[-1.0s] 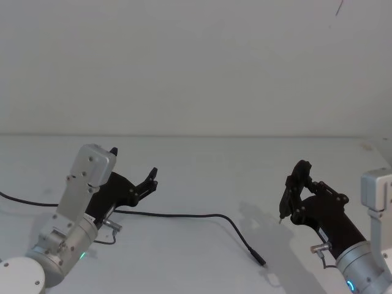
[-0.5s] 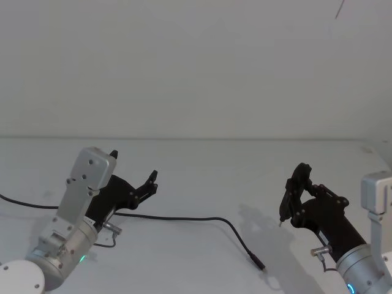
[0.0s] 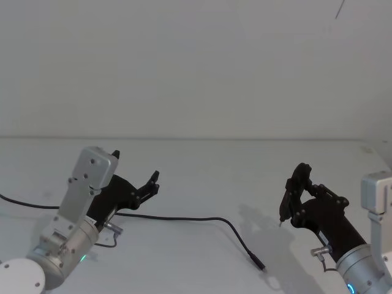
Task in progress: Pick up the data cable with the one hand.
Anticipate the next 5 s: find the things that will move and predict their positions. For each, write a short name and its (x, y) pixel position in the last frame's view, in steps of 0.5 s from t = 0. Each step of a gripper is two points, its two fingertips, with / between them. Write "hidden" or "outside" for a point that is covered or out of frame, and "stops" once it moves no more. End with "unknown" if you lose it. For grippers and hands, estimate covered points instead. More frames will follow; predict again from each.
robot's left gripper: (119, 150)/(157, 171) (142, 158)/(176, 182) (175, 171)/(202, 200) (202, 182)/(222, 213) (209, 188)/(226, 218) (216, 192)/(230, 224) (218, 196)/(231, 227) (221, 202)/(230, 223) (222, 209)/(225, 216) (222, 211)/(223, 213) (220, 200)/(221, 203)

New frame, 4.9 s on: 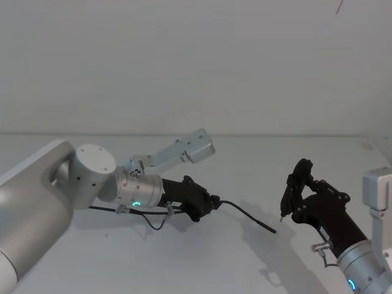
black data cable: (142, 211) (141, 207) (138, 203) (135, 198) (134, 196) stops
black voltage tester pen: (295, 187) (303, 172) (301, 162) (291, 164) (296, 154) (293, 158) (285, 163) (282, 166) stops
robot's left gripper: (221, 203)/(222, 205) (218, 194)/(219, 196) (209, 186)/(211, 189) (201, 178)/(203, 181) (199, 176)/(200, 179) stops
robot's right gripper: (292, 181)/(303, 178) (301, 165)/(313, 162) (299, 151)/(311, 148) (289, 153)/(300, 149) (294, 143)/(305, 139) (290, 146)/(300, 142) (281, 152)/(291, 149) stops

